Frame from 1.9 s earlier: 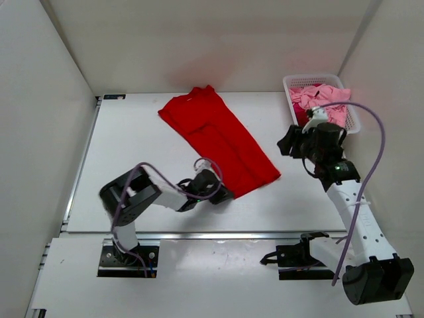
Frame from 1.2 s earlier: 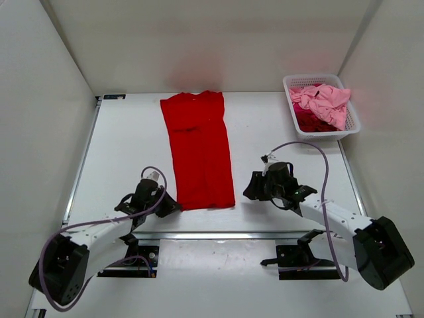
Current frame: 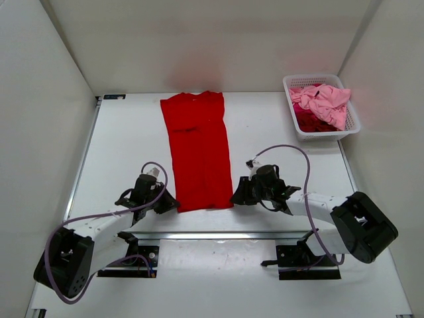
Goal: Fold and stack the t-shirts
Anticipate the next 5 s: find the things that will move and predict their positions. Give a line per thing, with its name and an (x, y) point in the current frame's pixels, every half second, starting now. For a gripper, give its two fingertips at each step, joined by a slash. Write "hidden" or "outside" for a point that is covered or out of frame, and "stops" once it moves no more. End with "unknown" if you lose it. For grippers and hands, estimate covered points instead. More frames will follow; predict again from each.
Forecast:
red t-shirt: (199, 150) (198, 153) (198, 156) (198, 157) (198, 159) (197, 161) (197, 163) (197, 165) (197, 160) (197, 151) (197, 142)
robot's left gripper: (178, 205)/(179, 204) (172, 207)/(172, 207) (170, 212)/(173, 211) (163, 212)/(175, 206) (170, 212)/(171, 212) (167, 217)/(176, 212) (170, 220)/(174, 218) (172, 223)/(172, 223) (172, 200)/(172, 200) (168, 170)/(168, 170) (170, 151)/(170, 151)
robot's right gripper: (230, 201)/(233, 201) (237, 197)/(237, 197) (239, 211)/(241, 211) (235, 210)/(241, 209) (229, 211)/(231, 211) (233, 214)/(236, 214) (227, 218)/(231, 217) (230, 219)/(230, 219) (231, 194)/(231, 194) (227, 151)/(227, 151) (224, 133)/(224, 133)

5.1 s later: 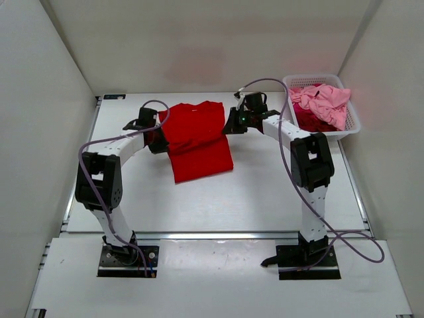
red t-shirt: (197, 140) (197, 140) (196, 140) (197, 141) (204, 156) (207, 165) stops
robot's left gripper: (168, 150)/(168, 150) (161, 148)/(170, 142) (169, 186)/(180, 179) (176, 179)/(177, 178) (172, 201)/(174, 200) (165, 204)/(173, 200) (167, 206)/(174, 202) (166, 205)/(173, 201) (168, 202)/(174, 199) (170, 201)/(174, 199) (173, 203)/(173, 202)
robot's right gripper: (223, 133)/(223, 133) (228, 143)/(232, 144) (233, 163)/(238, 164) (228, 163)/(229, 163) (238, 196)/(239, 196) (230, 185)/(230, 185) (208, 181)/(208, 181) (205, 172)/(205, 172) (219, 179)/(223, 178) (231, 201)/(239, 200) (232, 206)/(233, 206)

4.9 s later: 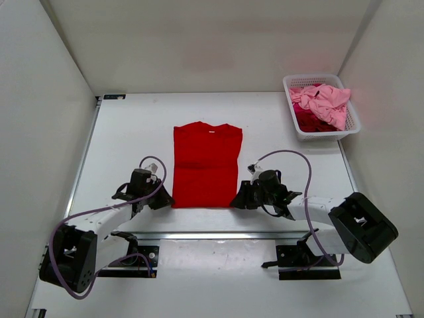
red t-shirt: (207, 165) (206, 174) (207, 156) (207, 147) (207, 147) (207, 148) (207, 149) (207, 149) (208, 149) (208, 149) (195, 140)
robot's left gripper: (172, 203)/(174, 202) (172, 209)/(172, 209) (174, 155)/(174, 155) (176, 138)/(177, 137) (177, 121)/(183, 118) (193, 159)/(197, 157) (180, 158)/(185, 154) (182, 161)/(188, 157) (175, 150)/(177, 149) (206, 149)/(206, 149) (197, 152)/(197, 152)
robot's right gripper: (231, 205)/(234, 205) (233, 213)/(233, 213) (235, 148)/(235, 148) (232, 126)/(232, 126) (231, 129)/(233, 129) (214, 138)/(214, 138) (225, 138)/(225, 138) (225, 161)/(225, 161) (226, 160)/(228, 160) (245, 178)/(245, 178) (251, 198)/(251, 198)

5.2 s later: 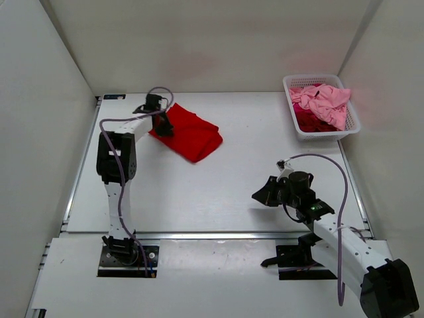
red t-shirt: (187, 133) (177, 133) (166, 133) (154, 132) (141, 127) (138, 126) (134, 124) (128, 120) stops
robot's left gripper: (172, 135)/(172, 135) (133, 118)/(133, 118) (196, 129)/(196, 129) (147, 120)/(147, 120) (142, 119)/(142, 119) (155, 136)/(155, 136) (145, 136)/(145, 136) (141, 133)/(141, 133) (131, 116)/(131, 116) (145, 112)/(153, 106) (171, 135)/(192, 129)
robot's right gripper: (252, 197)/(252, 197) (249, 200)/(249, 200) (246, 198)/(246, 198) (248, 197)/(248, 197) (246, 197)/(246, 197) (245, 195)/(245, 195) (247, 194)/(247, 194) (248, 195)/(248, 195) (249, 195)/(249, 195) (248, 190)/(249, 189) (255, 183)/(259, 183)

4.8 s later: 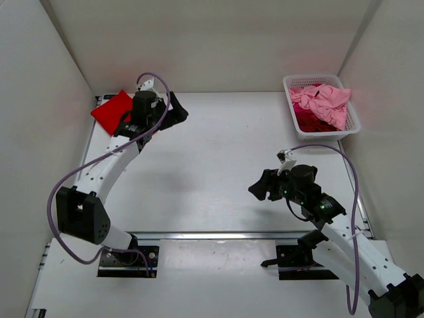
light pink t-shirt: (324, 103) (324, 103) (324, 103) (324, 103) (324, 103) (323, 103) (321, 103) (320, 102) (316, 94) (263, 89) (250, 127)
robot's left gripper: (168, 119)/(188, 112) (176, 143)/(193, 139) (183, 154)/(194, 158) (186, 163)/(189, 163) (180, 155)/(194, 160) (184, 169)/(199, 172) (187, 171)/(202, 173) (188, 172)/(203, 174) (185, 157)/(200, 159) (156, 141)/(172, 138) (178, 165)/(195, 164)
robot's right gripper: (250, 189)/(260, 187) (237, 175)/(257, 171) (260, 131)/(260, 131) (298, 116)/(305, 118) (315, 115)/(324, 117) (317, 114)/(322, 117) (318, 98)/(325, 100) (317, 103)/(317, 103) (334, 54)/(334, 54) (291, 43)/(291, 43) (276, 156)/(276, 156)

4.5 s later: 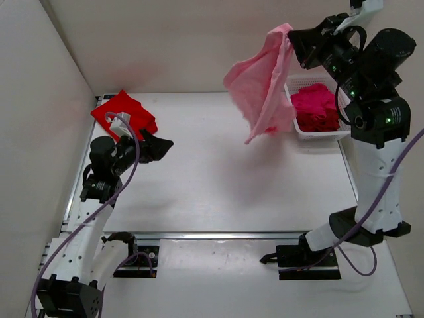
light pink t-shirt: (264, 86) (251, 124) (238, 161) (226, 195) (220, 209) (217, 215) (217, 215) (218, 209) (230, 207) (228, 205) (224, 176)
robot's left gripper: (157, 141)/(174, 138) (172, 160)/(188, 157) (199, 176)/(201, 176) (173, 169)/(180, 168) (175, 194)/(188, 194) (181, 199)/(193, 198) (191, 202)/(193, 202) (179, 154)/(180, 154) (179, 198)/(196, 199) (190, 200)/(192, 201) (161, 130)/(161, 130)
robot's right gripper: (291, 35)/(291, 35) (276, 149)/(276, 149) (269, 157)/(269, 157) (188, 213)/(190, 210) (249, 182)/(260, 182) (251, 172)/(262, 175) (247, 164)/(247, 164) (252, 129)/(252, 129) (275, 147)/(275, 147) (269, 152)/(269, 152) (277, 133)/(277, 133)

